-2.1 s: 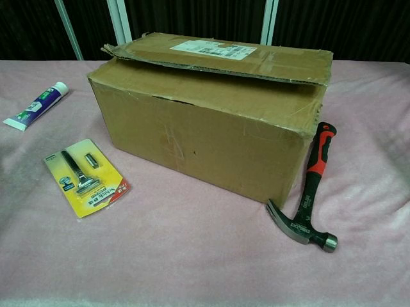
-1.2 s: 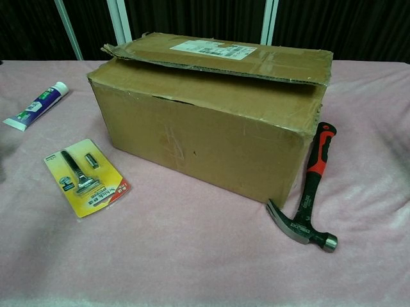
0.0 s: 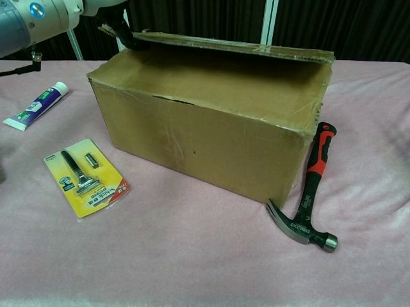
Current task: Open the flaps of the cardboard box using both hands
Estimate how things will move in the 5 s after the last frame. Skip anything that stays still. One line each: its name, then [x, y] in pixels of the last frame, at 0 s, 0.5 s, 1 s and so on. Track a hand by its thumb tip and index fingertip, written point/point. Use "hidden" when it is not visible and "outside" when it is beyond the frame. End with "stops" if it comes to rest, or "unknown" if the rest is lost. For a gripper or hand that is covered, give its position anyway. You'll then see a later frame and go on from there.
brown cardboard box: [210, 115] [210, 115] [210, 115] [210, 115] [210, 115] [210, 115] [210, 115] [210, 115] [210, 114] [206, 110] [202, 109]
right robot hand: outside outside outside outside outside outside [292, 34]/[288, 18] [285, 49]/[283, 35] [275, 48]/[276, 32] outside outside

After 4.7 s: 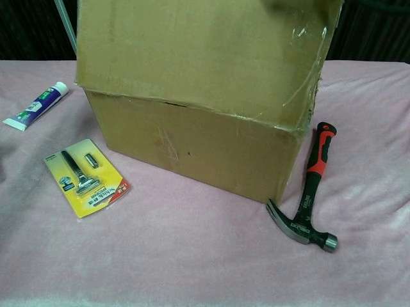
brown cardboard box: [204, 109] [201, 109] [199, 123] [197, 131] [197, 131] [197, 131] [194, 132] [182, 129] [177, 127] stops
left robot hand: outside outside outside outside [73, 17]/[98, 17] [179, 45]/[203, 64] [199, 70]/[201, 90] [193, 44]/[188, 58] [144, 7]/[137, 10] outside outside

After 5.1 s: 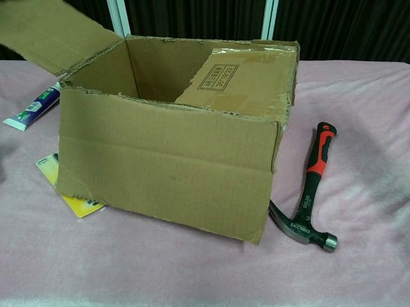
right robot hand: outside outside outside outside [160, 47]/[154, 49] [178, 84]/[173, 88] [190, 77]/[187, 81] [204, 43]/[199, 48] [229, 5]/[221, 12] [259, 0]/[250, 0] outside

